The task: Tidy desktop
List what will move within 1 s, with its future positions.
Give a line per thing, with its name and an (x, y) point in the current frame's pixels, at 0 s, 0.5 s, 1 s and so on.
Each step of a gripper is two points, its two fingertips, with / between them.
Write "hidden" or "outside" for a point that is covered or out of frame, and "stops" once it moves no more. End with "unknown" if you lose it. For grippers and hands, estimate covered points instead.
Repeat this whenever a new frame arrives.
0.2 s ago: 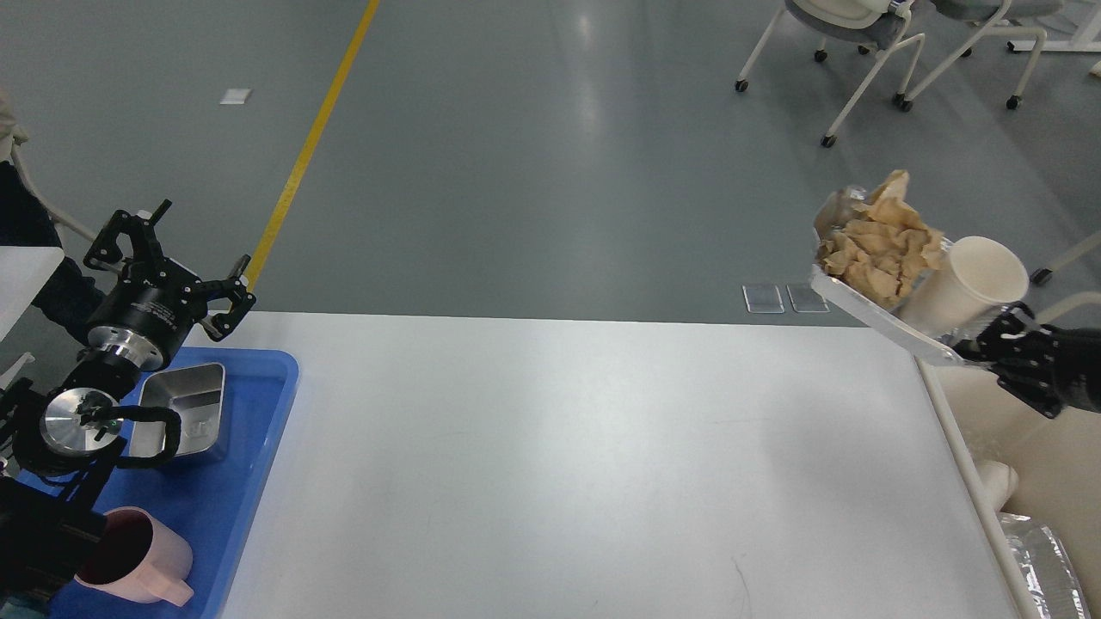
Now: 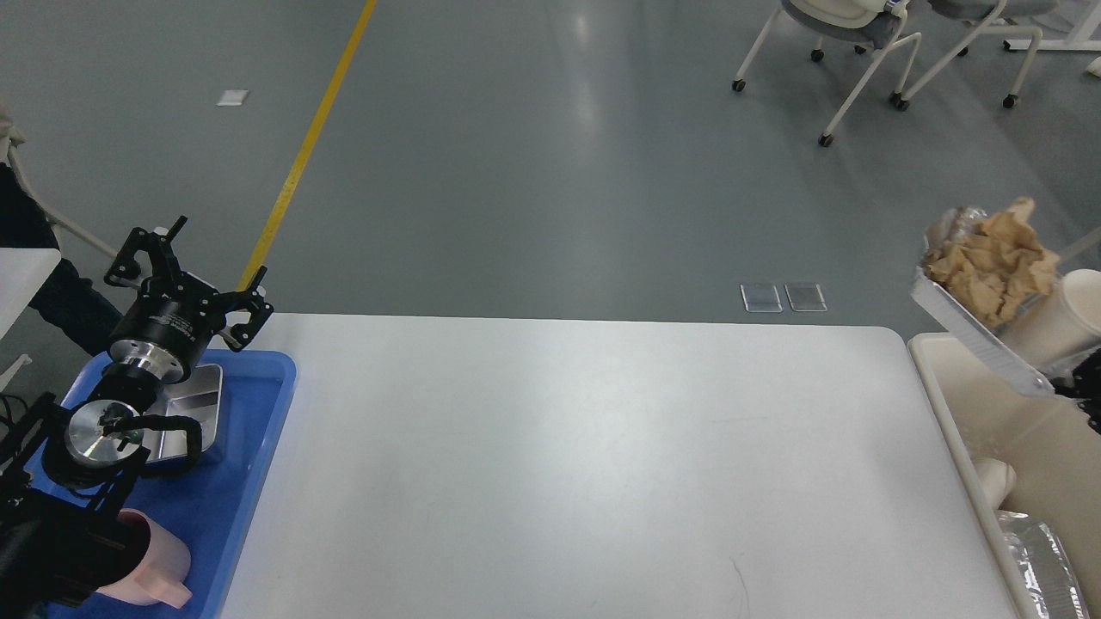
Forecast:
aluminium foil tray: (1006, 309) (1022, 501) (1034, 527)
crumpled brown paper: (994, 265) (1003, 461) (1027, 520)
white paper cup: (1065, 318) (1032, 507) (1054, 556)
robot's left gripper: (194, 223)/(264, 268) (199, 229)/(268, 274) (178, 242)/(249, 286)
robot's right gripper: (1044, 365)/(1054, 400) (1099, 355)/(1095, 428) (914, 166)/(876, 239)

